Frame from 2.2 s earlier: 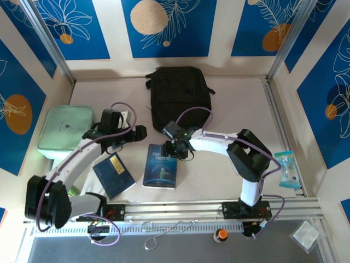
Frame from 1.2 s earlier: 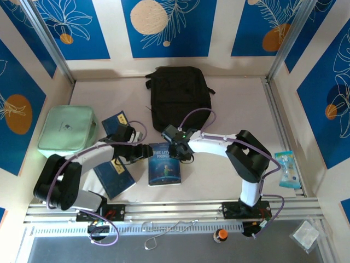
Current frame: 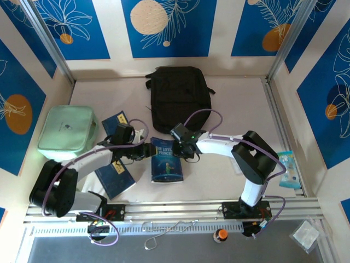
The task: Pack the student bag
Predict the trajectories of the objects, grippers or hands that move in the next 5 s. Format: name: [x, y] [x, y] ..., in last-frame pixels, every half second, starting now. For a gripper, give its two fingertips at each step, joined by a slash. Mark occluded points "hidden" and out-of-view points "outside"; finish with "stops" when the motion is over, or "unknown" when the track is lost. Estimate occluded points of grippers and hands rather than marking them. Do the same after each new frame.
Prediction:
blue Little Prince book: [166, 160] [164, 158] [153, 139] [155, 107] [162, 91] [167, 91] [174, 96] [205, 104] [217, 116] [222, 116] [226, 116]
black backpack: [180, 101] [180, 101] [180, 101] [180, 101] [180, 101] [180, 101] [180, 101] [180, 101] [180, 105] [180, 109] [180, 112]
robot's left gripper: [153, 155]/[157, 153] [154, 154]/[156, 153] [142, 138]/[143, 138] [145, 102]/[146, 102] [152, 89]/[152, 88] [152, 89]/[152, 88] [151, 101]/[157, 94] [166, 111]/[176, 108] [175, 129]/[185, 129] [181, 139]/[190, 141] [193, 136]/[198, 140]
robot's right gripper: [176, 153]/[180, 154] [174, 151]/[178, 152] [174, 135]/[184, 136] [178, 117]/[188, 124] [178, 101]/[181, 113] [174, 98]/[175, 107] [185, 102]/[186, 103] [214, 111]/[215, 112] [225, 121]/[226, 122] [230, 121]/[231, 122] [235, 121]/[236, 122]

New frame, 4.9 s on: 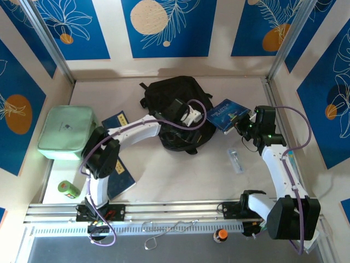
blue Little Prince book: [226, 116] [227, 117] [230, 117] [236, 116] [241, 116] [222, 121] [203, 127] [199, 117] [195, 113] hidden [180, 108]
robot's left gripper: [191, 134]/[198, 138] [193, 139]/[196, 142] [192, 139]/[196, 142] [192, 139]/[193, 140] [187, 127]/[187, 127] [184, 102]/[184, 102] [190, 97]/[190, 97] [192, 95]/[192, 95] [192, 94]/[192, 94] [190, 97]/[190, 97] [189, 99]/[189, 99]
robot's right gripper: [234, 121]/[235, 122] [236, 121]/[237, 122] [237, 122]/[237, 123] [238, 124]/[238, 125] [247, 123]/[247, 124] [235, 128]/[235, 129] [212, 131]/[213, 132] [204, 118]/[204, 119] [191, 111]/[192, 112] [182, 104]/[185, 109] [191, 108]/[197, 117]

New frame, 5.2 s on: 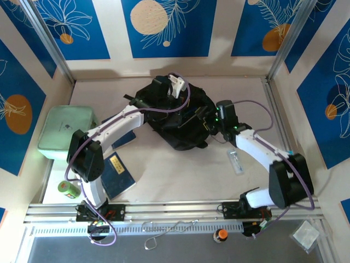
navy book with yellow label: [114, 175] [114, 175] [114, 175] [118, 174] [135, 165] [145, 160] stops
robot's left gripper: [188, 101]/[188, 101] [154, 113]/[170, 115] [116, 156]/[134, 151] [124, 168]/[141, 163] [146, 158]/[162, 153] [136, 149]/[153, 145] [117, 160]/[135, 154] [125, 162]/[140, 155] [130, 164]/[141, 157] [133, 162]/[143, 155] [133, 163]/[142, 156]
robot's right gripper: [199, 113]/[206, 123] [207, 112]/[222, 121] [188, 115]/[205, 121] [185, 115]/[202, 120] [186, 115]/[203, 120] [171, 127]/[186, 127] [149, 148]/[159, 146] [155, 154]/[159, 153] stops

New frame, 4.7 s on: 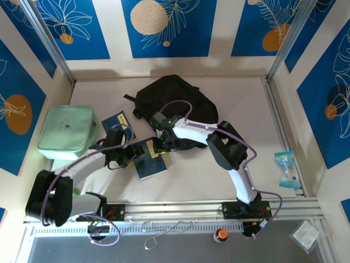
navy book with yellow label: [147, 158] [146, 158] [148, 156] [145, 150] [148, 133] [157, 110] [166, 94] [188, 99] [207, 102] [217, 106] [226, 110]
robot's left gripper: [133, 161]/[143, 154] [133, 163]/[143, 155] [137, 156]/[144, 151] [142, 157]/[143, 157] [138, 133]/[139, 133] [158, 102]/[158, 101] [162, 98]/[162, 97] [165, 108]/[166, 105] [168, 120]/[180, 119] [193, 132]/[203, 137] [200, 132]/[204, 136]
robot's right gripper: [158, 153]/[161, 152] [158, 153]/[160, 152] [159, 152]/[161, 152] [158, 152]/[160, 151] [165, 125]/[174, 128] [175, 107]/[179, 119] [174, 101]/[176, 110] [178, 104]/[178, 105] [213, 106]/[214, 107] [229, 112]/[229, 113] [235, 115]/[236, 115]

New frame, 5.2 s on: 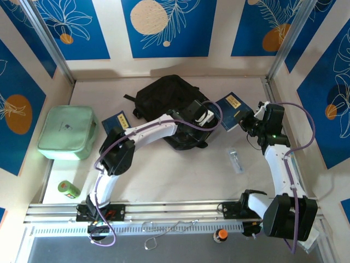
navy book with yellow label: [230, 112] [233, 113] [235, 115] [238, 116] [203, 123] [188, 115] [183, 114] [182, 118] [181, 117] [176, 112] [176, 112]
robot's left gripper: [200, 132]/[204, 134] [202, 134]/[203, 135] [198, 130]/[198, 130] [188, 106]/[188, 106] [189, 105]/[189, 105] [189, 106]/[189, 106] [189, 104]/[189, 104] [190, 103]/[190, 103] [190, 104]/[190, 104] [191, 104]/[191, 104] [184, 109]/[191, 112]
robot's right gripper: [237, 115]/[238, 116] [237, 117]/[238, 118] [241, 117]/[242, 118] [243, 121]/[243, 122] [211, 128]/[212, 129] [198, 117]/[198, 118] [190, 113]/[193, 117] [193, 122]/[198, 127] [191, 127]/[194, 129] [185, 119]/[187, 121] [205, 120]/[213, 127]

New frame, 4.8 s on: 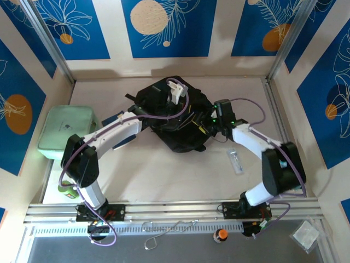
navy book with yellow label: [119, 130] [119, 130] [119, 130] [121, 131] [138, 150] [139, 151] [139, 151] [139, 151] [139, 151] [140, 151] [143, 146]
robot's left gripper: [190, 108]/[190, 108] [156, 116]/[170, 117] [126, 124]/[143, 120] [131, 132]/[145, 128] [146, 152]/[158, 145] [133, 140]/[147, 132] [115, 148]/[132, 140] [122, 153]/[134, 148] [126, 155]/[133, 151] [126, 156]/[135, 151] [132, 148]/[137, 145]
robot's right gripper: [195, 121]/[201, 127] [215, 118]/[227, 126] [200, 117]/[217, 125] [199, 117]/[215, 126] [196, 119]/[211, 127] [167, 128]/[182, 131] [149, 140]/[157, 140] [152, 146]/[156, 146] [152, 148]/[155, 148] [152, 148]/[154, 148] [154, 146]/[157, 146]

